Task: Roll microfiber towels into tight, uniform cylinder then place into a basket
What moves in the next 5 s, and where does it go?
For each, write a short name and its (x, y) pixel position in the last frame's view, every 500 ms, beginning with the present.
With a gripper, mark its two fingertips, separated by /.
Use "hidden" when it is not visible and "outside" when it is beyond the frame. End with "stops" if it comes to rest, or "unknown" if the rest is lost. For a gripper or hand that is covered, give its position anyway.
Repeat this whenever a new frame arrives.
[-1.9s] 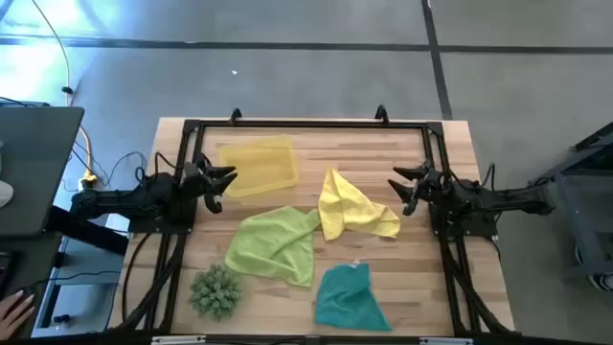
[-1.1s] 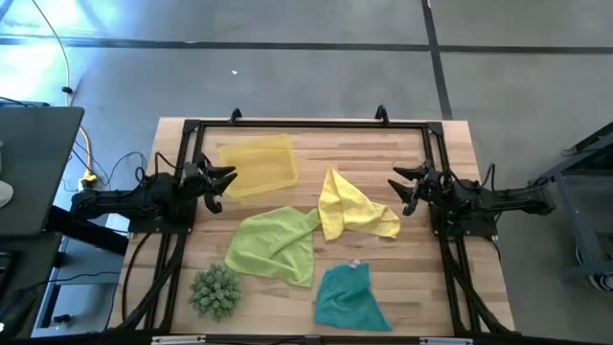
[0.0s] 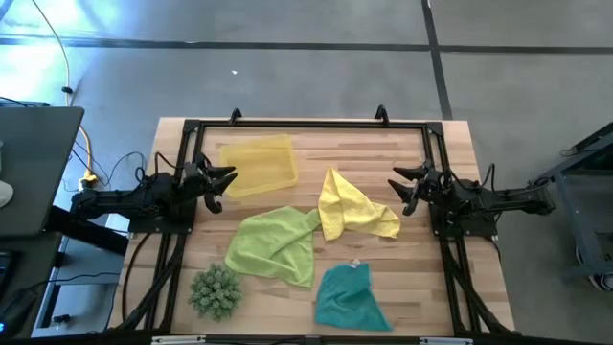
robot's left gripper: (236, 168)/(237, 173) (236, 168)/(237, 173) (236, 168)/(237, 173) (234, 164)/(236, 169) (233, 163)/(234, 167) (229, 159)/(230, 165) (237, 155)/(238, 161) (276, 177)/(276, 184) (299, 225)/(298, 231) (286, 236)/(285, 241) (253, 233)/(253, 237)
robot's right gripper: (388, 179)/(393, 169) (388, 179)/(393, 169) (388, 179)/(393, 169) (388, 179)/(393, 169) (388, 178)/(393, 167) (395, 166)/(403, 156) (404, 165)/(410, 153) (395, 156)/(403, 145) (359, 170)/(364, 157) (346, 196)/(349, 184) (344, 240)/(342, 227)

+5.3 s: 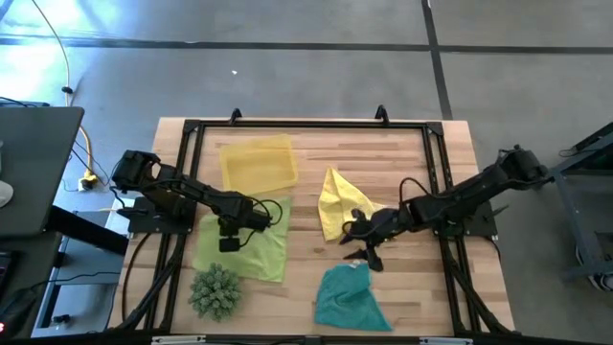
teal microfiber towel: (349, 300) (354, 303) (359, 306) (370, 308) (384, 307) (389, 302) (395, 297) (402, 290) stops
robot's left gripper: (225, 223)/(225, 227) (234, 215)/(235, 218) (261, 225)/(261, 229) (261, 239)/(261, 243) (263, 234)/(263, 238) (263, 234)/(263, 238) (264, 233)/(263, 237) (264, 232)/(264, 236) (270, 233)/(270, 237) (270, 233)/(270, 237) (272, 227)/(272, 231)
robot's right gripper: (343, 260)/(340, 247) (348, 287)/(344, 276) (348, 304)/(346, 292) (386, 309)/(385, 296) (403, 292)/(405, 277) (365, 311)/(363, 296) (395, 286)/(393, 272) (397, 272)/(398, 258) (366, 218)/(376, 209) (344, 219)/(354, 211) (342, 225)/(351, 217)

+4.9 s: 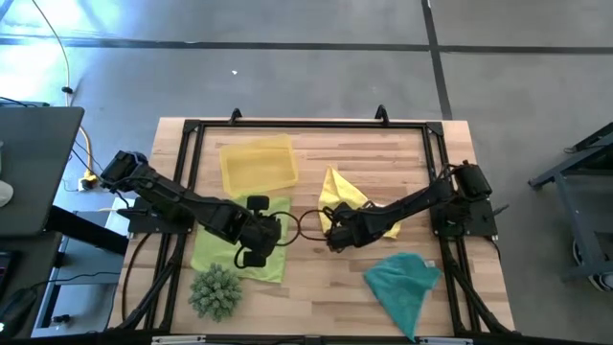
yellow microfiber towel: (352, 209) (352, 209) (354, 209) (353, 216) (351, 222) (351, 226) (352, 227) (352, 228) (351, 228) (349, 228) (344, 231)
robot's left gripper: (272, 229)/(271, 233) (273, 224)/(273, 228) (274, 224)/(274, 228) (302, 229)/(301, 233) (331, 233)/(330, 237) (339, 218)/(339, 221) (340, 228)/(341, 232) (343, 216)/(345, 228) (328, 216)/(330, 223) (316, 212)/(317, 216) (308, 221)/(308, 222)
robot's right gripper: (341, 227)/(351, 218) (346, 223)/(350, 219) (354, 221)/(354, 221) (356, 224)/(356, 224) (356, 229)/(356, 229) (356, 229)/(356, 229) (356, 229)/(356, 229) (351, 228)/(351, 228) stops

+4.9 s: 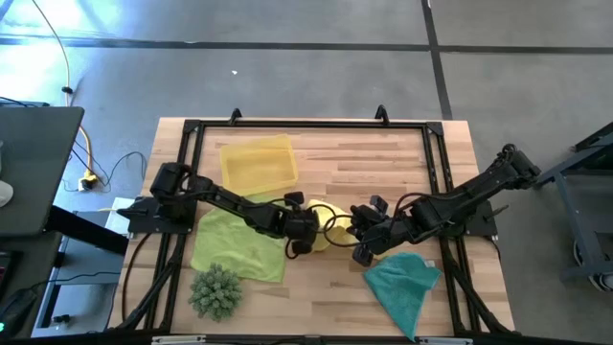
yellow microfiber towel: (348, 228) (331, 228) (323, 184) (333, 168) (343, 151) (350, 136) (341, 170) (342, 194) (342, 187) stops
robot's left gripper: (310, 220)/(310, 220) (295, 199)/(295, 199) (285, 153)/(285, 153) (301, 169)/(301, 169) (309, 138)/(309, 138) (323, 121)/(323, 121) (323, 197)/(323, 197) (322, 223)/(322, 223) (317, 195)/(317, 195) (316, 187)/(316, 187) (315, 181)/(315, 181)
robot's right gripper: (348, 230)/(348, 229) (346, 213)/(346, 213) (370, 159)/(370, 159) (370, 179)/(370, 179) (393, 136)/(393, 136) (406, 111)/(406, 111) (393, 183)/(393, 183) (387, 210)/(387, 210) (377, 185)/(377, 185) (374, 171)/(374, 171) (372, 166)/(372, 166)

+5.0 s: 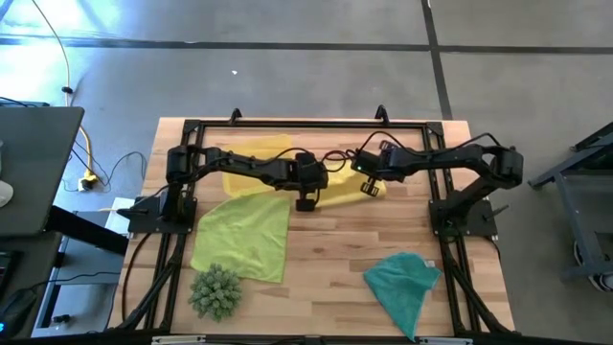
yellow microfiber towel: (341, 184) (341, 183) (341, 183) (341, 183) (340, 181) (342, 182) (346, 187) (355, 190) (363, 191) (364, 195) (364, 197)
robot's left gripper: (315, 181)/(315, 181) (316, 179)/(316, 179) (317, 179)/(317, 179) (314, 171)/(314, 175) (311, 153)/(311, 160) (321, 189)/(322, 197) (322, 200)/(324, 207) (337, 224)/(337, 231) (333, 197)/(335, 204) (333, 209)/(335, 216) (334, 212)/(336, 219)
robot's right gripper: (372, 166)/(372, 166) (373, 165)/(375, 159) (367, 178)/(370, 172) (369, 182)/(372, 177) (371, 182)/(374, 176) (377, 175)/(379, 169) (369, 180)/(374, 175) (383, 186)/(387, 181) (372, 175)/(376, 170) (363, 165)/(368, 161) (360, 168)/(365, 165)

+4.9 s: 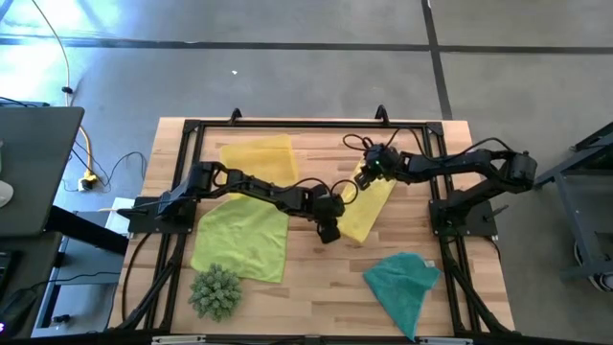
robot's left gripper: (334, 212)/(336, 220) (334, 214)/(336, 221) (334, 211)/(336, 218) (338, 212)/(340, 219) (332, 214)/(334, 221) (340, 221)/(341, 229) (337, 221)/(333, 228) (336, 223)/(330, 229) (339, 223)/(334, 228) (336, 226)/(333, 231) (333, 230)/(332, 234)
robot's right gripper: (360, 168)/(365, 164) (358, 170)/(363, 166) (357, 172)/(361, 168) (370, 192)/(375, 188) (377, 184)/(382, 181) (369, 185)/(373, 181) (373, 219)/(373, 211) (378, 236)/(373, 224) (374, 235)/(370, 223) (374, 234)/(373, 232) (374, 234)/(374, 234)

